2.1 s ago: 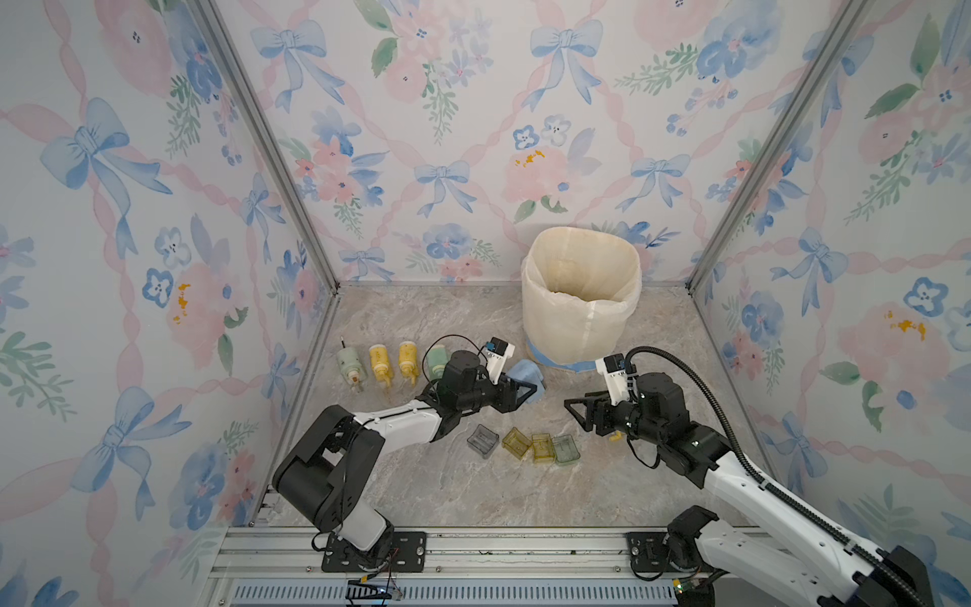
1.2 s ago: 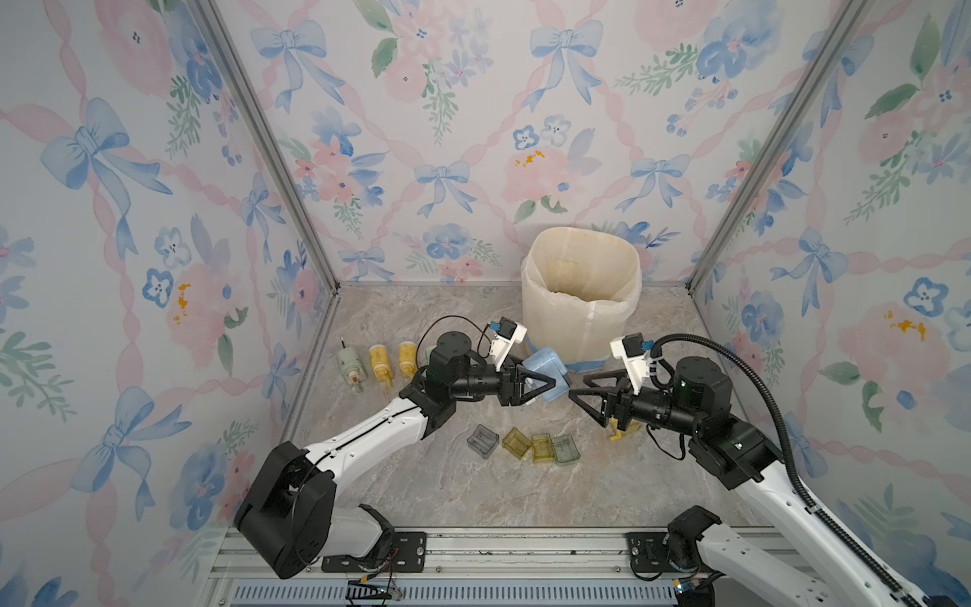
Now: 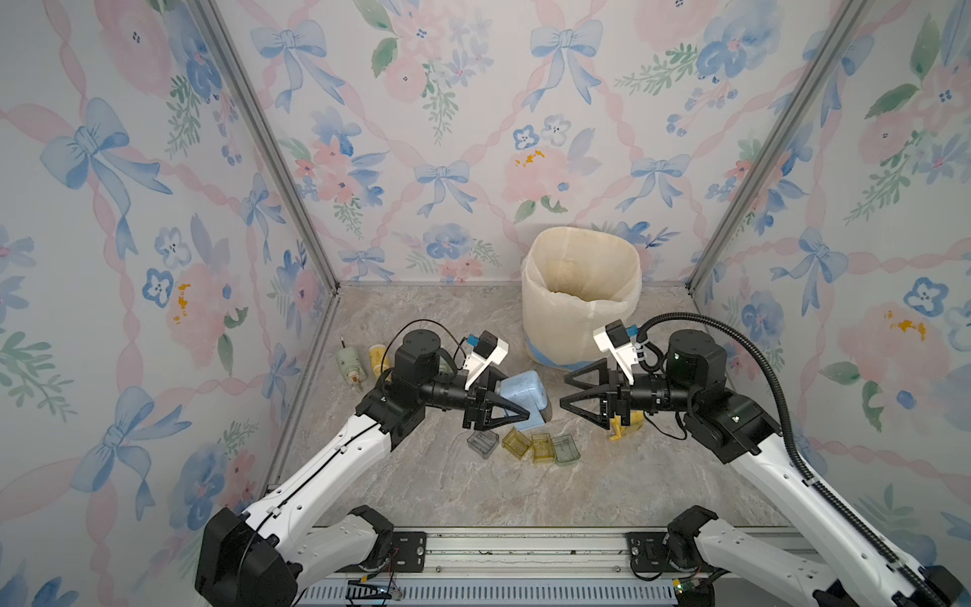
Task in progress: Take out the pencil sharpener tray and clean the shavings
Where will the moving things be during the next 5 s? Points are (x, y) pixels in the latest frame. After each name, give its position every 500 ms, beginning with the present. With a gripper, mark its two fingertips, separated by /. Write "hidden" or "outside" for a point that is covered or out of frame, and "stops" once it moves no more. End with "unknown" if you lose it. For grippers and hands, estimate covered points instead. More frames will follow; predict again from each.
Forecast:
blue pencil sharpener: (522, 399) (519, 401) (519, 401) (518, 400) (518, 400) (518, 401) (516, 398) (508, 386) (496, 367) (484, 351) (475, 339)
clear gray shavings tray: (537, 408) (534, 410) (534, 410) (534, 410) (534, 410) (534, 410) (537, 409) (545, 403) (553, 386) (553, 352) (554, 301)
robot's left gripper: (527, 396)/(527, 414) (525, 398)/(524, 416) (525, 398)/(523, 417) (525, 397)/(523, 416) (525, 397)/(523, 416) (524, 397)/(523, 415) (524, 396)/(522, 414) (513, 382)/(514, 400) (500, 363)/(506, 378) (484, 348)/(496, 359) (468, 337)/(485, 345)
robot's right gripper: (561, 402)/(564, 380) (542, 422)/(544, 397) (538, 416)/(539, 398) (544, 411)/(546, 394) (548, 413)/(551, 390) (540, 413)/(543, 394) (542, 410)/(544, 392) (555, 402)/(558, 384) (557, 396)/(560, 379) (553, 349)/(558, 339) (559, 297)/(562, 296)

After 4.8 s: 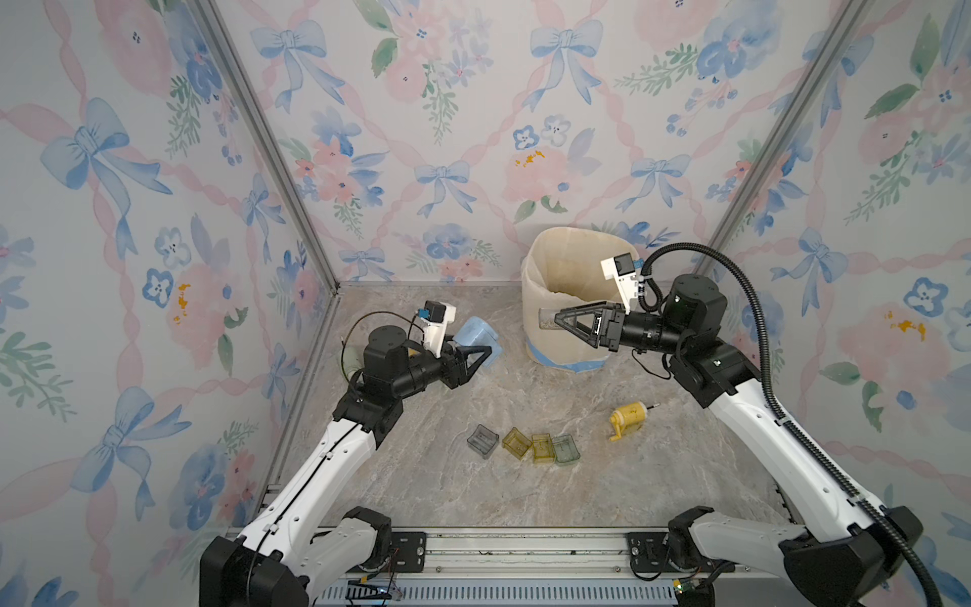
clear gray shavings tray: (552, 319) (558, 267) (560, 235) (561, 224) (561, 225) (557, 228) (565, 220) (561, 226) (558, 233) (556, 248) (558, 274)
robot's left gripper: (474, 341)/(489, 350) (471, 336)/(490, 342) (457, 335)/(479, 336) (459, 340)/(482, 341) (461, 346)/(483, 346) (457, 350)/(479, 350) (459, 352)/(480, 352) (463, 354)/(483, 353) (461, 356)/(481, 355) (461, 355)/(481, 354) (462, 364)/(482, 364)
robot's right gripper: (557, 317)/(561, 313) (567, 258)/(567, 267) (572, 219)/(561, 239) (569, 206)/(552, 227) (574, 221)/(554, 237) (566, 221)/(545, 235) (576, 222)/(553, 234) (562, 227)/(540, 239) (561, 223)/(541, 236) (561, 245)/(546, 258) (560, 259)/(555, 270)

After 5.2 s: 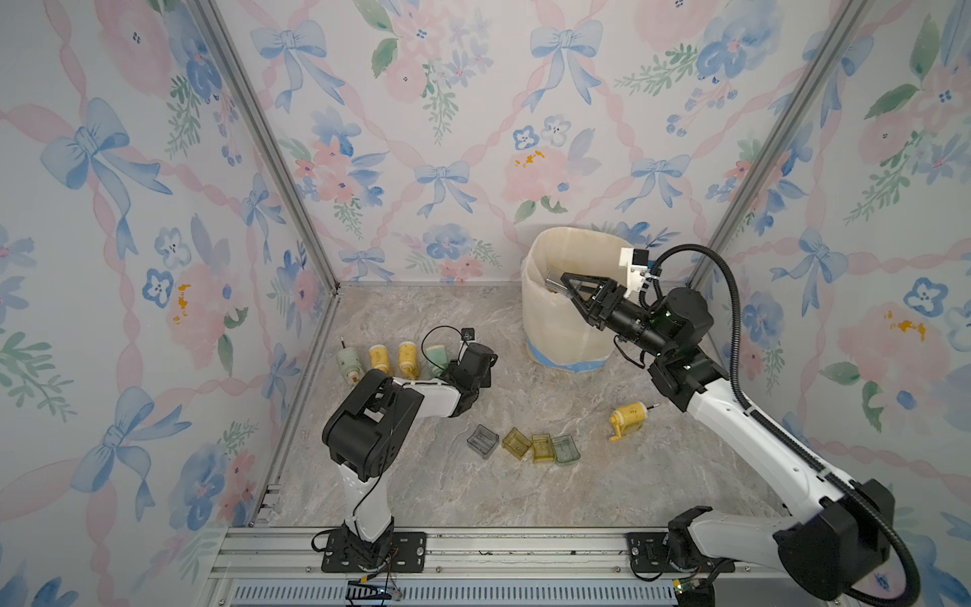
clear gray shavings tray: (558, 285) (589, 332) (597, 371) (593, 395) (591, 410) (590, 425) (591, 431) (586, 440) stops
robot's left gripper: (463, 363)/(483, 363) (463, 363)/(482, 362) (461, 363)/(480, 362) (459, 362)/(480, 362) (459, 363)/(481, 362) (460, 359)/(483, 358) (459, 352)/(484, 350) (455, 342)/(487, 339) (455, 340)/(489, 337) (465, 340)/(503, 341) (499, 348)/(534, 359)
robot's right gripper: (564, 276)/(565, 285) (591, 333)/(605, 334) (596, 363)/(612, 363) (585, 391)/(604, 390) (583, 405)/(602, 405) (583, 423)/(603, 423) (583, 426)/(604, 426) (578, 433)/(598, 431) (574, 436)/(599, 434) (574, 432)/(603, 432) (595, 406)/(629, 410)

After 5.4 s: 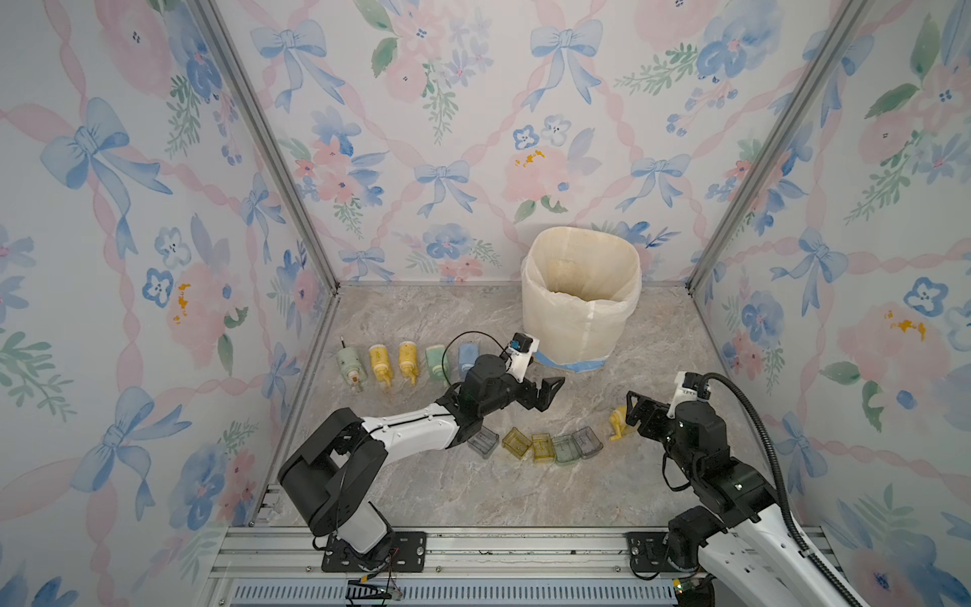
yellow pencil sharpener: (628, 419) (628, 419) (628, 419) (629, 418) (630, 416) (631, 415) (629, 413) (616, 405) (597, 399) (573, 393) (549, 387)
translucent yellow shavings tray: hidden (633, 425) (633, 425) (634, 424) (634, 422) (636, 422) (634, 419) (623, 412) (606, 406) (583, 401) (561, 396)
robot's left gripper: (534, 361)/(564, 381) (585, 391)/(608, 419) (606, 402)/(628, 431) (617, 402)/(640, 429) (626, 408)/(646, 433) (629, 414)/(641, 429) (628, 417)/(638, 431) (621, 402)/(631, 416) (598, 395)/(607, 408) (575, 397)/(583, 411) (560, 392)/(566, 404)
robot's right gripper: (629, 394)/(664, 406) (656, 387)/(691, 406) (663, 383)/(696, 404) (661, 383)/(693, 403) (661, 382)/(692, 402) (661, 381)/(693, 402) (662, 382)/(693, 402) (653, 378)/(684, 396) (642, 368)/(668, 382) (626, 363)/(644, 368) (595, 374)/(605, 370)

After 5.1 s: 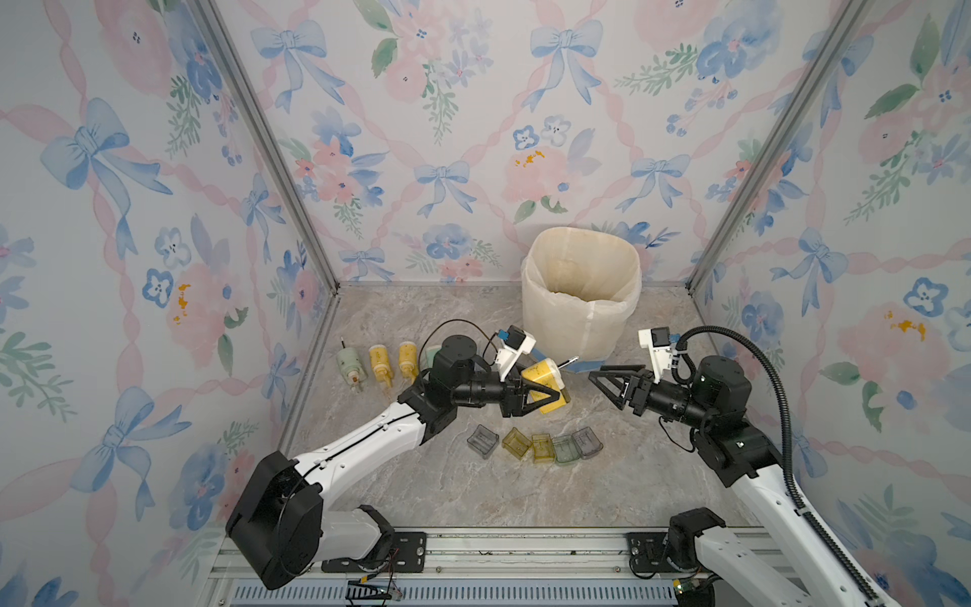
yellow pencil sharpener: (545, 385) (527, 392) (514, 397) stops
translucent yellow shavings tray: (557, 395) (540, 402) (528, 407) (527, 410) (528, 410) (526, 410) (527, 411) (528, 410) (528, 410) (527, 410) (534, 407)
robot's left gripper: (550, 384)/(557, 395) (530, 380)/(532, 392) (527, 398)/(527, 411) stops
robot's right gripper: (590, 375)/(600, 369) (560, 391)/(565, 376) (540, 415)/(544, 391) (532, 413)/(534, 397) (541, 406)/(542, 388) (530, 415)/(530, 399) (533, 413)/(533, 399) (540, 408)/(541, 394) (536, 414)/(537, 395) (531, 416)/(532, 402) (538, 412)/(539, 398)

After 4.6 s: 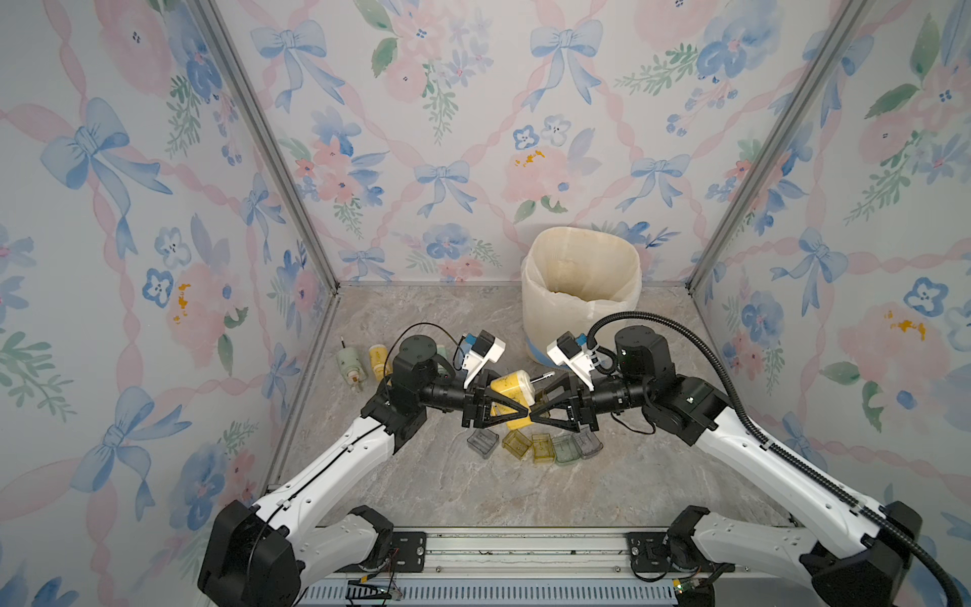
yellow pencil sharpener: (511, 399) (509, 395) (500, 385) (490, 370) (485, 363) (481, 356) stops
translucent yellow shavings tray: (526, 410) (537, 405) (549, 393) (555, 376) (556, 329) (558, 282) (559, 250) (559, 240) (559, 230) stops
robot's left gripper: (526, 399)/(525, 412) (524, 397)/(524, 411) (514, 387)/(514, 401) (501, 367)/(505, 379) (489, 350)/(496, 360) stops
robot's right gripper: (532, 415)/(533, 401) (542, 409)/(543, 395) (554, 401)/(556, 387) (558, 380)/(561, 369) (559, 326)/(563, 322) (560, 270)/(562, 277) (565, 240)/(562, 258) (564, 230)/(554, 250) (570, 210)/(552, 227) (573, 223)/(554, 236) (583, 215)/(565, 229)

